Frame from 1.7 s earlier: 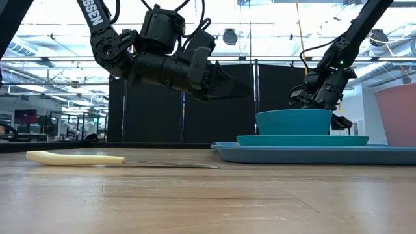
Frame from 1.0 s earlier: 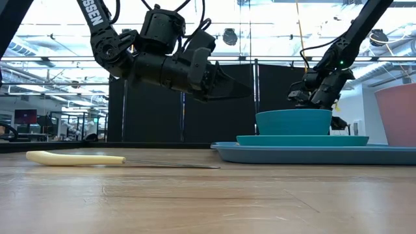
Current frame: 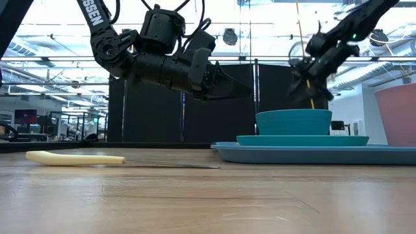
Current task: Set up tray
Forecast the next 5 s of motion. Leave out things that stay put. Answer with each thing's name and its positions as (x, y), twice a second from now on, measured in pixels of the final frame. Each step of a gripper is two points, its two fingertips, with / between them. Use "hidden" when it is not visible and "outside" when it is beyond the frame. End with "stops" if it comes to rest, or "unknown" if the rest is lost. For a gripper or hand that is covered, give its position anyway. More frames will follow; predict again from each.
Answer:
robot's left gripper: (251, 94)/(253, 92) (251, 93)/(253, 90) (251, 93)/(253, 90) (250, 96)/(252, 93) (246, 86)/(249, 82) (213, 82)/(214, 78) (162, 113)/(161, 112) (114, 126)/(109, 127) (86, 138)/(79, 139) (67, 166)/(58, 172) (65, 169)/(59, 172)
robot's right gripper: (286, 98)/(294, 105) (265, 58)/(269, 66) (261, 58)/(264, 64) (261, 52)/(261, 54) (277, 29)/(272, 36) (272, 53)/(264, 62) (248, 98)/(242, 102) (238, 129)/(233, 128) (217, 149)/(215, 145) (200, 156)/(200, 150) (202, 157)/(202, 148)

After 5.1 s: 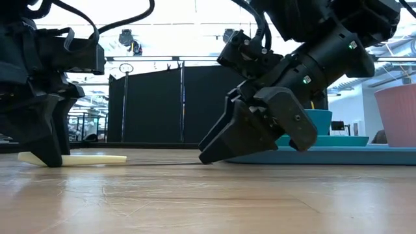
knife with cream handle: (117, 160) (119, 155) (121, 150) (123, 144) (122, 128) (121, 113) (120, 97) (119, 95) (132, 91) (175, 69) (193, 53)
robot's left gripper: (65, 169)/(59, 173) (62, 170)/(55, 174) (62, 152)/(55, 154) (71, 148)/(64, 149) (72, 109)/(63, 105) (68, 108)/(58, 103) (66, 108)/(56, 103) (67, 108)/(57, 103) (74, 105)/(74, 105) (106, 100)/(104, 100) (139, 65)/(139, 65)
robot's right gripper: (202, 157)/(201, 148) (205, 160)/(203, 150) (207, 160)/(206, 148) (209, 147)/(206, 130) (209, 123)/(206, 107) (207, 104)/(206, 92) (210, 101)/(209, 88) (210, 94)/(210, 90) (210, 77)/(210, 77) (221, 48)/(221, 48) (232, 27)/(232, 27)

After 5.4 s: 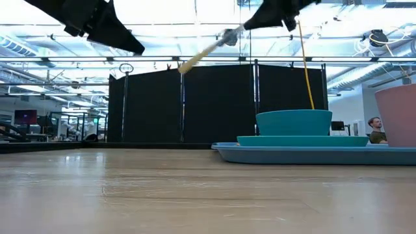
knife with cream handle: (213, 47) (222, 66) (232, 85) (243, 102) (255, 119) (257, 123) (264, 119) (267, 124) (271, 128) (274, 131) hidden
robot's left gripper: (144, 49)/(145, 49) (144, 53)/(145, 53) (144, 62)/(146, 62) (147, 61)/(148, 61) (149, 67)/(151, 67) (143, 79)/(145, 79) stops
robot's right gripper: (244, 26)/(244, 26) (249, 48)/(249, 48) (260, 67)/(260, 67) (264, 94)/(265, 94) (275, 100)/(275, 100) (278, 100)/(278, 100) (284, 98)/(284, 98) (289, 108)/(289, 108) (300, 117)/(300, 117) (306, 122)/(306, 122) (311, 127)/(311, 127)

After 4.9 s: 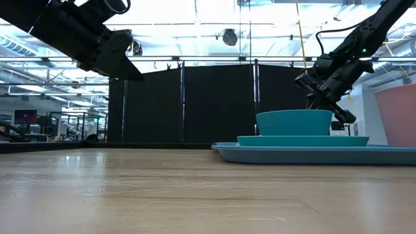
robot's left gripper: (144, 78)/(146, 79) (144, 78)/(146, 79) (144, 78)/(146, 79) (145, 81)/(147, 81) (145, 80)/(147, 81) (146, 79)/(148, 80) (152, 88)/(154, 88) (155, 96)/(158, 96) stops
robot's right gripper: (309, 126)/(309, 126) (312, 129)/(312, 129) (313, 128)/(314, 128) (301, 118)/(301, 118) (294, 92)/(294, 92) (290, 100)/(290, 100) (291, 108)/(291, 108) (281, 121)/(286, 120) (276, 129)/(281, 130) (282, 139)/(287, 139) (285, 145)/(289, 145)

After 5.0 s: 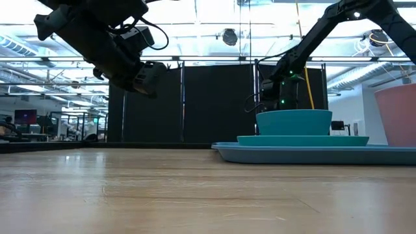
robot's right gripper: (285, 145)/(289, 145) (285, 152)/(285, 152) (280, 152)/(280, 152) (277, 152)/(277, 152) (271, 134)/(272, 134) (276, 133)/(277, 133) (286, 132)/(288, 133) (297, 130)/(304, 133) (302, 129)/(309, 132) (310, 136)/(316, 139) (309, 138)/(315, 141)

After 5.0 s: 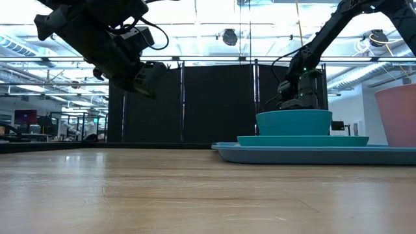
robot's right gripper: (309, 138)/(315, 141) (310, 140)/(317, 141) (300, 137)/(307, 138) (303, 137)/(310, 138) (304, 143)/(312, 144) (299, 142)/(305, 144) (303, 143)/(304, 143) (300, 142)/(300, 142) (295, 141)/(295, 141) (295, 128)/(295, 128) (299, 141)/(299, 141)

